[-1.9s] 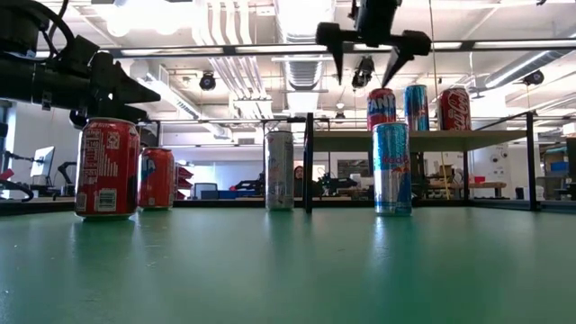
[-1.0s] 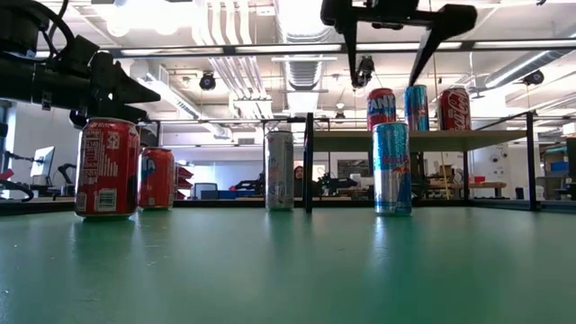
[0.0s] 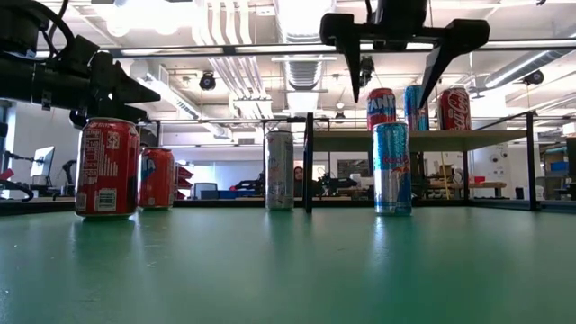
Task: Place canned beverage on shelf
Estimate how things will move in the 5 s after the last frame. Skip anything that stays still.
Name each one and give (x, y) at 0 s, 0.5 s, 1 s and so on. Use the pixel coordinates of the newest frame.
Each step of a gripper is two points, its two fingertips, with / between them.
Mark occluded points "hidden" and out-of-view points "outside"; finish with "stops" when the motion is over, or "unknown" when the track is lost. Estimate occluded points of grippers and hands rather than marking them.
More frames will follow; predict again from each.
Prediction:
blue and silver Red Bull can: (392, 169) (392, 169) (392, 169) (392, 169) (392, 169) (392, 169) (388, 165) (389, 136) (413, 90) (433, 86) (432, 95)
robot's right gripper: (356, 98)/(414, 106) (366, 120)/(423, 121) (373, 144)/(426, 141) (368, 161)/(417, 164) (366, 162)/(410, 168) (364, 146)/(406, 153) (369, 148)/(394, 153) (369, 116)/(396, 120) (391, 78)/(418, 82) (420, 78)/(446, 79) (418, 85)/(443, 85)

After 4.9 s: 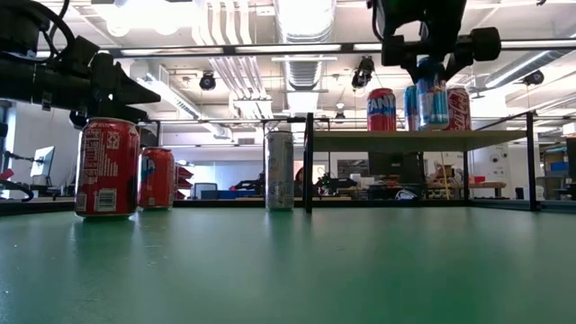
robot's right gripper: (418, 84)/(442, 83) (420, 90)/(444, 90) (417, 92)/(441, 91) (418, 93)/(442, 92) (417, 95)/(440, 94) (414, 96)/(443, 95) (411, 104)/(449, 102) (414, 98)/(457, 97) (419, 59)/(467, 73) outside/(447, 49) (317, 40)/(343, 81)

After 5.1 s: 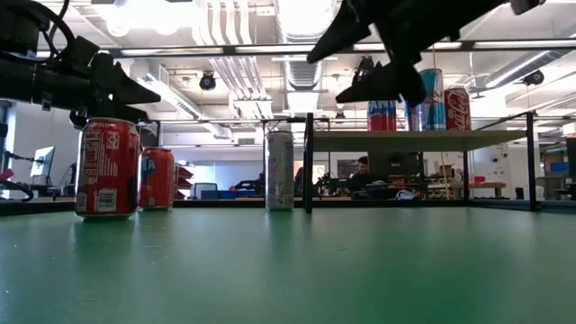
robot's left gripper: (145, 114)/(159, 100) (145, 114)/(159, 100) (145, 114)/(159, 100) (145, 114)/(159, 100) (145, 114)/(159, 100) (145, 114)/(159, 100) (145, 114)/(159, 100) (145, 114)/(159, 100) (145, 114)/(159, 101) (145, 113)/(159, 101) (144, 87)/(158, 70)
robot's right gripper: (310, 49)/(335, 89) (323, 34)/(342, 63) (399, 66)/(407, 100) (433, 79)/(436, 109) (444, 91)/(447, 118) (461, 68)/(443, 92) (518, 31)/(463, 69) (509, 41)/(458, 78) stops

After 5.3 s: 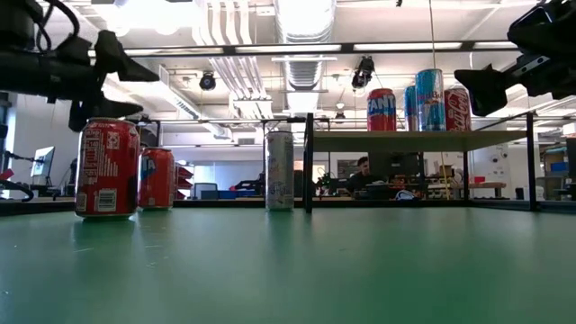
orange Fanta can: (156, 179) (156, 179) (156, 179) (156, 179) (156, 179) (156, 179) (156, 179) (163, 178) (188, 168) (212, 157) (230, 146)
robot's left gripper: (142, 108)/(159, 80) (146, 108)/(170, 81) (138, 94)/(175, 82) (133, 127)/(176, 119) (134, 160)/(178, 155) (135, 172)/(178, 172) (141, 171)/(175, 175) (148, 173)/(175, 174) (176, 159)/(204, 157) (197, 151)/(228, 154) (211, 142)/(246, 144)

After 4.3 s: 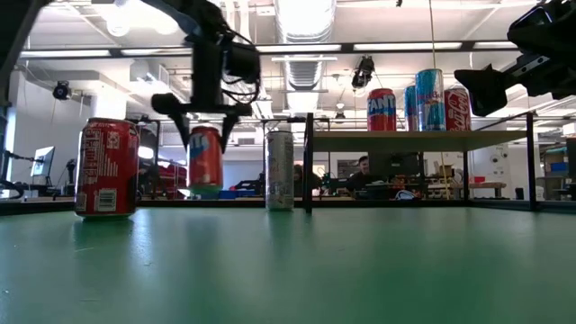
orange Fanta can: (205, 161) (223, 150) (240, 140) (257, 139) (273, 154) (288, 162) (301, 167) (304, 168) (305, 169) (313, 169) (320, 169)
robot's left gripper: (190, 155)/(220, 156) (208, 146)/(241, 149) (217, 135)/(255, 135) (231, 139)/(274, 137) (251, 153)/(296, 154) (286, 150)/(331, 150) (281, 154)/(326, 155) (281, 155)/(325, 156) (277, 153)/(337, 154) (286, 152)/(344, 154) (299, 158)/(352, 159)

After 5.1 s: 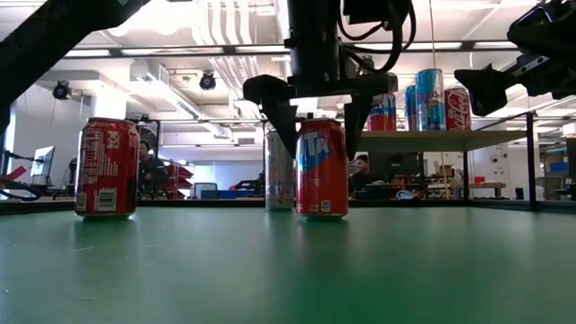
orange Fanta can: (321, 169) (317, 169) (312, 169) (305, 168) (290, 168) (288, 169) (290, 169) (292, 169) (292, 169) (286, 169) (282, 170)
robot's left gripper: (298, 158)/(351, 160) (299, 163)/(345, 165) (302, 163)/(343, 163) (279, 159)/(322, 161) (264, 158)/(307, 161) (261, 160)/(313, 165) (261, 157)/(321, 164) (263, 160)/(318, 167) (267, 167)/(323, 171) (258, 171)/(315, 178) (256, 182)/(314, 183)

